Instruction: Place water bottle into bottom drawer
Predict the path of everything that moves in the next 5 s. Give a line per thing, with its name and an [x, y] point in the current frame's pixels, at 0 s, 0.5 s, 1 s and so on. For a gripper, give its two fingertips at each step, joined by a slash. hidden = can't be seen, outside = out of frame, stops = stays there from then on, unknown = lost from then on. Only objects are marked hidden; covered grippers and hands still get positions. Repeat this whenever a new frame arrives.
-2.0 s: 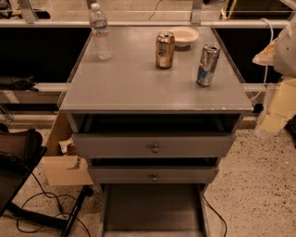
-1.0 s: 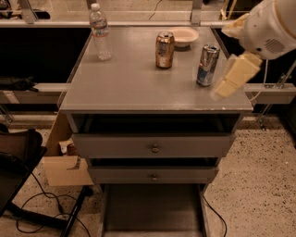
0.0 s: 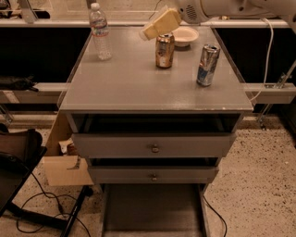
clear plastic water bottle: [101, 33] [101, 33] [101, 33] [101, 33] [101, 33] [101, 33] [101, 33] [97, 33] [95, 33] [99, 30] [107, 22]
robot gripper with yellow fingers: [142, 36]/[164, 7] [134, 33]/[157, 7] [115, 25]/[136, 5] [98, 21]/[119, 6] [87, 24]/[109, 11] [78, 30]/[102, 19] [74, 33]/[101, 23] [81, 29]/[98, 23] [84, 27]/[97, 23] [86, 24]/[101, 19] [95, 15]/[111, 10]

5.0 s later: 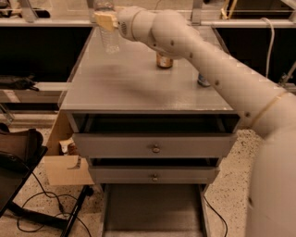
clear plastic water bottle: [107, 22] [120, 26] [135, 47] [136, 95] [143, 119] [145, 129] [138, 133] [138, 134] [147, 144] [160, 166] [165, 178]
robot gripper with yellow fingers: [95, 15]/[111, 10] [106, 20]/[126, 13] [119, 41]/[142, 33] [123, 90]/[146, 80] [131, 118]/[152, 105] [134, 130]/[153, 115] [128, 137]/[145, 120] [128, 138]/[146, 121] [138, 148]/[154, 131] [153, 169]/[165, 152] [159, 181]/[169, 166]

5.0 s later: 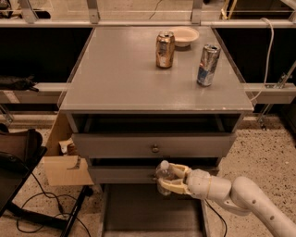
clear plastic water bottle: [165, 178] [164, 184] [160, 187] [156, 195] [154, 200] [153, 207] [149, 215] stops
robot gripper with yellow fingers: [159, 181]/[169, 166] [158, 187]/[168, 170] [156, 191]/[164, 174] [151, 200]/[158, 183] [151, 205]/[157, 189] [150, 212]/[155, 195] [147, 220]/[152, 204] [145, 221]/[150, 205] stops

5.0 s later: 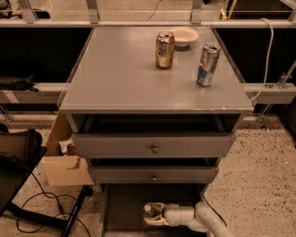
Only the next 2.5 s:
clear plastic water bottle: [148, 216] [147, 216] [129, 214] stops
robot gripper with yellow fingers: [144, 220]/[149, 205] [144, 224]/[147, 202] [149, 235]/[151, 194] [152, 235]/[153, 194] [165, 235]/[163, 200] [182, 235]/[177, 210]

